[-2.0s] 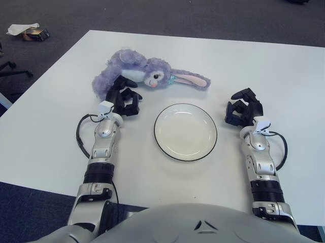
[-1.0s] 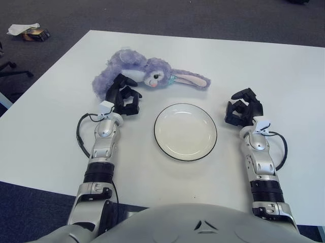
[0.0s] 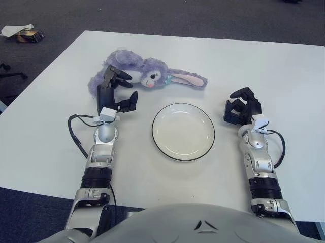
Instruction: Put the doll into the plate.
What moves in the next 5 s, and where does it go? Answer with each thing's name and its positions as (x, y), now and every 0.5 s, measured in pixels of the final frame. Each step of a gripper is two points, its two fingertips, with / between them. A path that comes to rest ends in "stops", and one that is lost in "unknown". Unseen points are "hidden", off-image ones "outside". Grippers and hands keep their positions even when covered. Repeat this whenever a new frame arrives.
left gripper: (136, 91)/(132, 78) (136, 89)/(132, 74) (134, 84)/(129, 66) (131, 77)/(124, 56) (127, 73)/(118, 47) (121, 75)/(111, 43) (116, 77)/(105, 40) (116, 84)/(105, 46) (118, 88)/(106, 51) (121, 89)/(109, 54) (124, 94)/(111, 60)
right gripper: (227, 100)/(230, 97) (226, 100)/(229, 96) (225, 100)/(227, 96) (225, 100)/(227, 96) (223, 99)/(225, 95) (219, 97)/(222, 92) (216, 93)/(218, 87) (211, 78)/(214, 71) (206, 68)/(209, 61) (200, 62)/(203, 54) (194, 61)/(198, 53)

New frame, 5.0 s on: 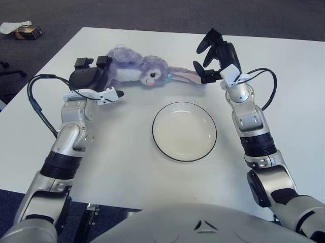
purple plush rabbit doll: (138, 71) (137, 70) (136, 70) (134, 70) (134, 71) (139, 72) (157, 73) (167, 75) (173, 75) (175, 75) (176, 75)
left gripper: (124, 94)/(111, 60) (123, 93)/(110, 59) (118, 89)/(106, 58) (116, 85)/(104, 57) (114, 83)/(104, 58) (117, 84)/(108, 60) (130, 87)/(125, 61) (137, 90)/(134, 64) (141, 90)/(139, 65) (143, 91)/(141, 66) (144, 92)/(142, 67)
right gripper: (194, 61)/(198, 53) (193, 61)/(197, 53) (192, 61)/(197, 52) (192, 61)/(195, 52) (191, 61)/(195, 52) (187, 64)/(191, 56) (175, 67)/(180, 57) (171, 72)/(177, 54) (171, 76)/(176, 54) (172, 82)/(177, 58) (174, 91)/(178, 63)

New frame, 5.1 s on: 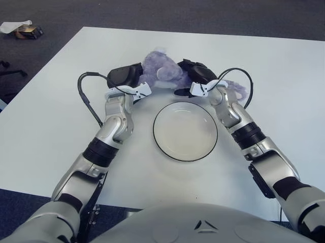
purple plush rabbit doll: (176, 75) (177, 75) (179, 74) (183, 73) (185, 73) (186, 75) (188, 77) (192, 75) (196, 72) (202, 68) (207, 65)
left gripper: (144, 92)/(142, 67) (145, 92)/(143, 67) (148, 88)/(146, 68) (150, 88)/(149, 71) (150, 90)/(151, 75) (150, 89)/(151, 74) (151, 88)/(151, 73) (151, 84)/(151, 72) (147, 76)/(146, 63) (145, 70)/(142, 55) (146, 71)/(141, 54)
right gripper: (174, 93)/(178, 64) (177, 94)/(180, 66) (181, 93)/(186, 65) (184, 90)/(191, 63) (188, 88)/(195, 62) (190, 88)/(196, 63) (192, 88)/(196, 63) (197, 85)/(201, 60) (204, 81)/(209, 55) (213, 75)/(214, 48) (220, 70)/(219, 45)

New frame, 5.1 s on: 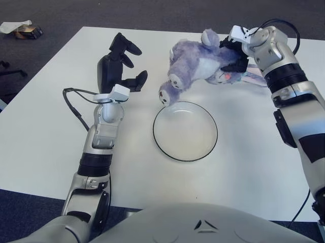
purple plush rabbit doll: (208, 65) (212, 72) (212, 80) (210, 84) (201, 82) (195, 78) (193, 77) (192, 77) (192, 76) (193, 73) (194, 71)
left gripper: (146, 71)/(141, 54) (148, 72)/(142, 55) (148, 72)/(142, 55) (148, 73)/(142, 56) (149, 74)/(144, 57) (149, 75)/(144, 58) (149, 75)/(145, 58) (149, 76)/(146, 59) (149, 77)/(147, 61) (150, 78)/(148, 63) (150, 78)/(148, 65)
right gripper: (221, 69)/(220, 44) (225, 75)/(223, 55) (225, 80)/(221, 60) (223, 83)/(218, 63) (215, 85)/(212, 64) (205, 84)/(205, 61) (204, 86)/(203, 60) (203, 87)/(202, 60) (202, 88)/(199, 58) (203, 86)/(201, 54) (202, 80)/(204, 46)

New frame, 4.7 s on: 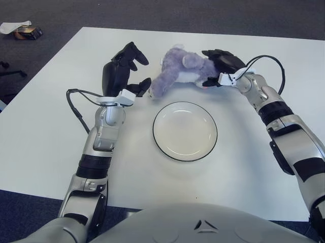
right gripper: (203, 85)/(202, 52) (202, 76)/(205, 42) (205, 64)/(211, 25) (209, 62)/(219, 19) (208, 80)/(215, 39) (207, 88)/(213, 48) (207, 95)/(212, 56) (205, 99)/(209, 61) (203, 97)/(208, 59) (202, 94)/(209, 57) (201, 92)/(209, 55)

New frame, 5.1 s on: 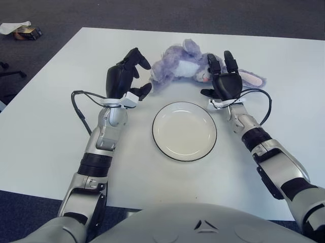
purple plush rabbit doll: (196, 67) (196, 64) (195, 62) (195, 61) (194, 61) (193, 61) (191, 61) (191, 62) (193, 64) (197, 65) (202, 64)
right gripper: (201, 92)/(209, 54) (199, 88)/(208, 51) (198, 85)/(207, 51) (199, 84)/(206, 52) (199, 83)/(206, 54) (196, 82)/(204, 55) (195, 81)/(204, 56) (195, 81)/(205, 57) (197, 82)/(206, 58) (202, 82)/(209, 59) (209, 80)/(214, 59)

